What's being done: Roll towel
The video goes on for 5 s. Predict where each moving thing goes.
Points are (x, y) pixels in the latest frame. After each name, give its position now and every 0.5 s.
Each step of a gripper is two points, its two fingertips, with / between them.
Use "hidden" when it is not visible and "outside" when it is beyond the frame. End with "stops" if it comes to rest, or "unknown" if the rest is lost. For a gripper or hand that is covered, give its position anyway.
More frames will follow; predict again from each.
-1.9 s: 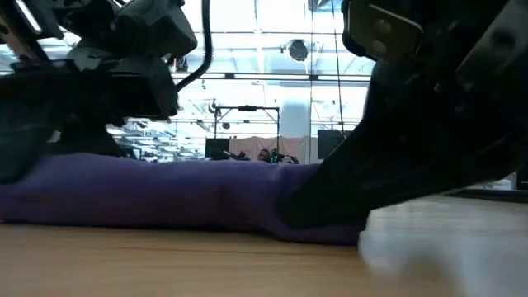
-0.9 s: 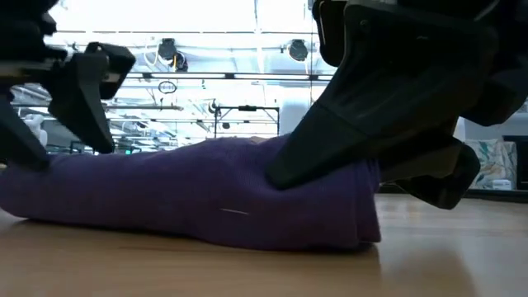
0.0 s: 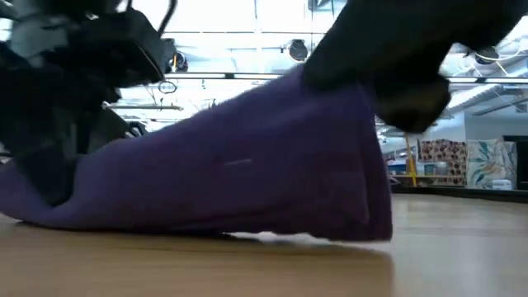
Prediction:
purple towel: (214, 175) (213, 186) (205, 196) (201, 201) (200, 202) (202, 206) (206, 205) (207, 205) (206, 212) (204, 212) (204, 208)
robot's left gripper: (67, 205)/(59, 202) (88, 192)/(85, 189) (98, 190)/(95, 187) (70, 201)/(57, 190) (124, 117)/(102, 99) (136, 138)/(134, 138) (141, 214)/(139, 214) (139, 212)/(137, 212) (139, 206)/(136, 206) (158, 116)/(147, 110) (162, 94)/(151, 85)
robot's right gripper: (315, 87)/(315, 122) outside/(323, 29) (225, 140)/(226, 140) (225, 222)/(225, 222) (227, 231)/(227, 231) (227, 232)/(227, 232) (225, 217)/(225, 217) (217, 123)/(218, 125) (216, 204)/(218, 204) (215, 201)/(216, 202) (244, 104)/(245, 105)

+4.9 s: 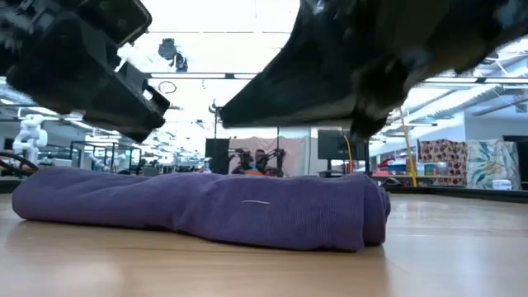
robot's left gripper: (154, 124)/(142, 117) (127, 112)/(110, 103) (159, 68)/(146, 58) (185, 7)/(185, 6) (207, 54)/(207, 54) (191, 91)/(191, 91) (174, 99)/(174, 99) (158, 81)/(158, 81) (151, 91)/(151, 91) (141, 94)/(141, 94) (132, 94)/(132, 94)
robot's right gripper: (224, 121)/(225, 122) (299, 168)/(300, 168) (295, 81)/(296, 83) (376, 2)/(376, 3) (410, 78)/(409, 78) (411, 106)/(410, 106) (415, 109)/(414, 110) (405, 105)/(404, 105) (416, 101)/(416, 101) (426, 82)/(425, 82) (427, 73)/(426, 74)

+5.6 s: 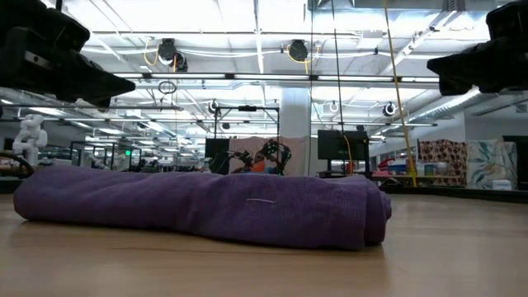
robot's left gripper: (130, 89)/(130, 89) (131, 92)/(131, 92) (127, 90)/(127, 89) (126, 70)/(126, 70) (130, 72)/(129, 72) stops

